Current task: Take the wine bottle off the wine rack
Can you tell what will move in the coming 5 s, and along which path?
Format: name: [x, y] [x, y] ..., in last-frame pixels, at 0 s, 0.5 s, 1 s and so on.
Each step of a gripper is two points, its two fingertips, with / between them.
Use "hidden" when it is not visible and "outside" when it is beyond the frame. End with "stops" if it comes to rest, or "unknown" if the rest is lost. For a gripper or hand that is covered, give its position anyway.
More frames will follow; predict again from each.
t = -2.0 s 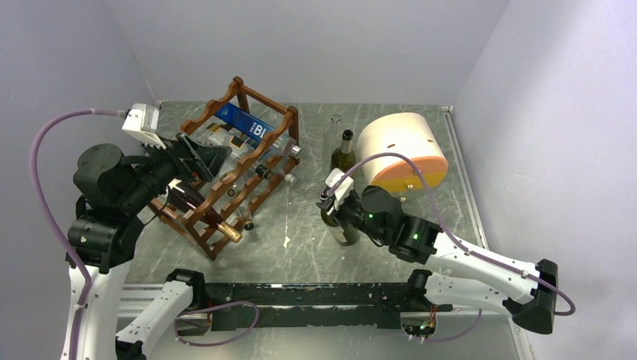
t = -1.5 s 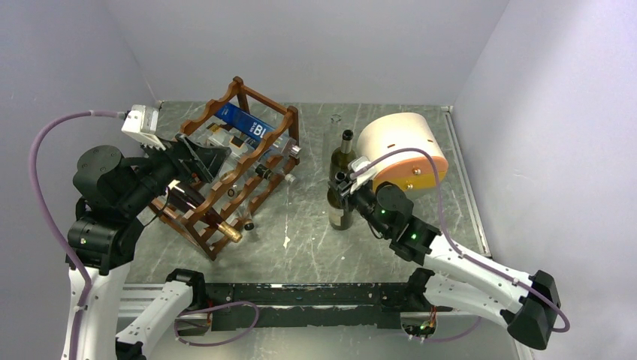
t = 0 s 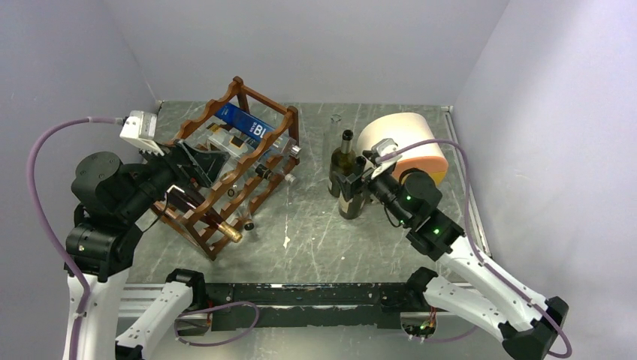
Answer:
brown wine bottle with gold foil: [197, 206] [197, 206] [197, 206] [197, 206] [197, 206] [197, 206] [197, 206] [197, 206] [197, 208] [199, 213] [207, 216]
robot's left gripper: [200, 148]/[227, 152] [195, 151]/[224, 155] [193, 153]/[222, 157] [194, 154]/[222, 157] [192, 156]/[221, 159] [188, 157]/[219, 161] [188, 157]/[219, 161] [189, 158]/[219, 162] [192, 160]/[222, 164] stops
robot's right gripper: [334, 171]/[362, 151] [340, 164]/[367, 142] [288, 186]/[309, 164] [243, 236]/[264, 215] [223, 238]/[238, 225] [217, 239]/[228, 231] [219, 236]/[227, 231] [218, 234]/[224, 231] [223, 234]/[228, 231] [230, 237]/[235, 233] [244, 238]/[249, 234]

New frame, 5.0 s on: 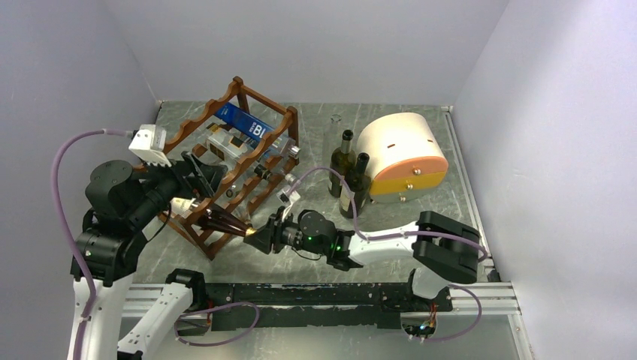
brown wine bottle with gold foil: [208, 216] [217, 218] [222, 220] [225, 223] [228, 226] [229, 226] [224, 223] [218, 220] [218, 219] [221, 219] [229, 223]
robot's left gripper: [196, 163]/[225, 165] [214, 158]/[241, 169] [224, 172]/[247, 179] [215, 170]/[241, 173] [213, 175]/[239, 175] [214, 178]/[239, 177] [213, 177]/[238, 177] [210, 173]/[236, 173] stops
robot's right gripper: [245, 239]/[250, 235] [257, 242]/[262, 238] [262, 244]/[267, 239] [260, 251]/[265, 245] [270, 265]/[274, 259] [269, 261]/[274, 253] [264, 259]/[269, 252] [257, 258]/[263, 250] [259, 257]/[264, 250] [262, 260]/[267, 253] [271, 270]/[276, 264]

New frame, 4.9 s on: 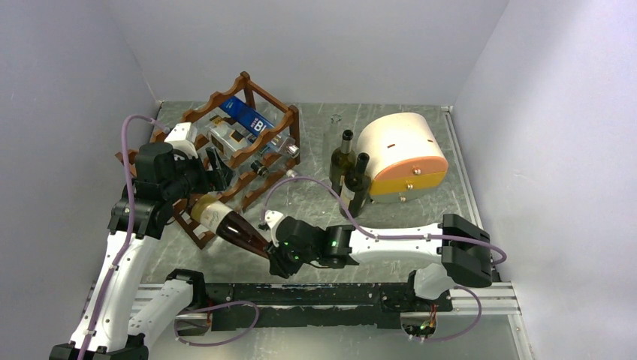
robot's left gripper: [209, 173]/[234, 172] [208, 171]/[234, 170] [207, 170]/[233, 170] [212, 169]/[238, 169] [223, 170]/[242, 196] [257, 204]/[258, 238] [277, 211]/[272, 242] [281, 215]/[278, 238] [286, 219]/[283, 236] [297, 218]/[294, 236] [322, 214]/[322, 232]
robot's right gripper: [271, 269]/[276, 263] [278, 267]/[284, 262] [280, 255]/[285, 252] [280, 248]/[285, 246] [277, 247]/[283, 244] [276, 244]/[281, 242] [276, 243]/[281, 241] [276, 243]/[282, 240] [282, 244]/[287, 242] [294, 245]/[299, 242] [319, 241]/[326, 237]

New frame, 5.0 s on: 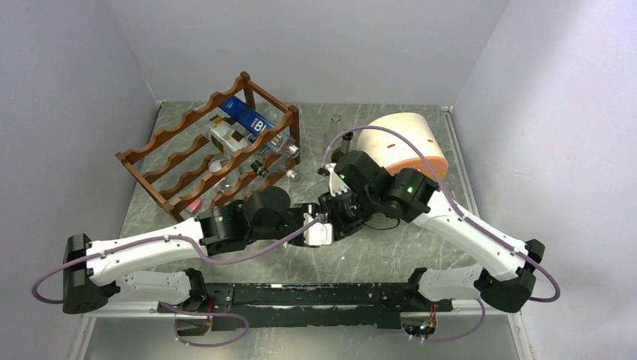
brown wine bottle with gold foil: hidden [300, 235] [307, 229] [332, 219] [351, 216] stops
robot's left gripper: [324, 214]/[324, 232] [332, 217]/[335, 233] [325, 199]/[332, 212] [348, 194]/[355, 207] [372, 192]/[378, 205] [375, 175]/[385, 205] [363, 173]/[373, 209] [305, 166]/[324, 197] [236, 124]/[267, 135] [192, 103]/[224, 103] [182, 125]/[215, 125]
robot's right gripper: [321, 241]/[329, 237] [322, 213]/[345, 200] [356, 162]/[386, 152] [362, 160]/[392, 151] [375, 161]/[404, 152] [377, 165]/[406, 157] [364, 167]/[392, 157] [357, 159]/[387, 148] [341, 156]/[373, 145] [284, 170]/[313, 152] [247, 195]/[275, 174]

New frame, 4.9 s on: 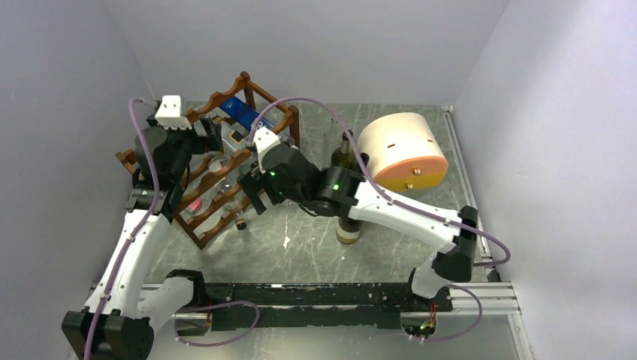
clear square bottle with dark cap: [231, 141] [231, 141] [231, 141] [231, 141] [231, 141] [233, 143] [239, 149] [243, 153] [249, 159] [255, 165] [260, 169]
robot's left gripper: [186, 123]/[218, 124] [181, 122]/[214, 124] [188, 122]/[219, 125] [190, 122]/[220, 125] [191, 122]/[221, 125] [192, 123]/[221, 126] [193, 123]/[222, 126] [193, 123]/[222, 126] [193, 124]/[222, 126] [203, 122]/[231, 130] [248, 157]/[266, 185]
robot's right gripper: [250, 195]/[277, 173] [252, 184]/[273, 170] [256, 179]/[273, 164] [253, 179]/[267, 165] [257, 177]/[263, 171] [256, 177]/[262, 171] [262, 183]/[268, 177] [263, 174]/[270, 169] [267, 180]/[274, 174] [273, 186]/[280, 180] [278, 189]/[285, 183]

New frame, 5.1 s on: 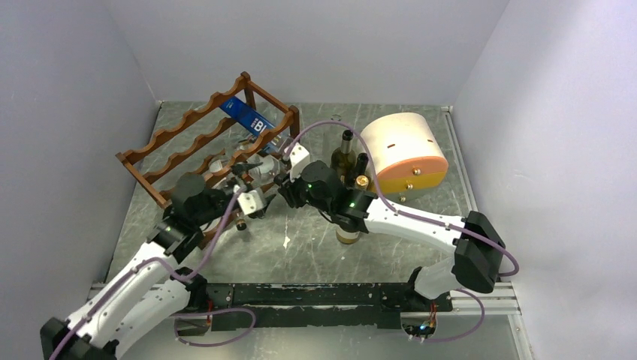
clear square bottle with dark cap: [261, 170] [264, 172] [267, 172] [269, 172] [269, 172] [269, 172] [269, 172] [272, 177] [279, 189] [290, 205] [300, 206]
robot's left gripper: [263, 164]/[275, 193] [280, 168]/[282, 195] [288, 170]/[287, 187] [290, 167]/[289, 187] [290, 169]/[290, 187] [284, 167]/[286, 184] [283, 171]/[284, 179] [285, 173]/[286, 182] [298, 194]/[297, 203] [312, 217]/[309, 225] [322, 208]/[322, 218]
robot's right gripper: [279, 190]/[286, 184] [283, 194]/[290, 188] [285, 194]/[292, 188] [286, 196]/[293, 190] [287, 198]/[294, 192] [280, 201]/[295, 187] [312, 186]/[336, 169] [328, 171]/[356, 155] [332, 170]/[362, 154] [332, 172]/[362, 156] [336, 170]/[367, 155]

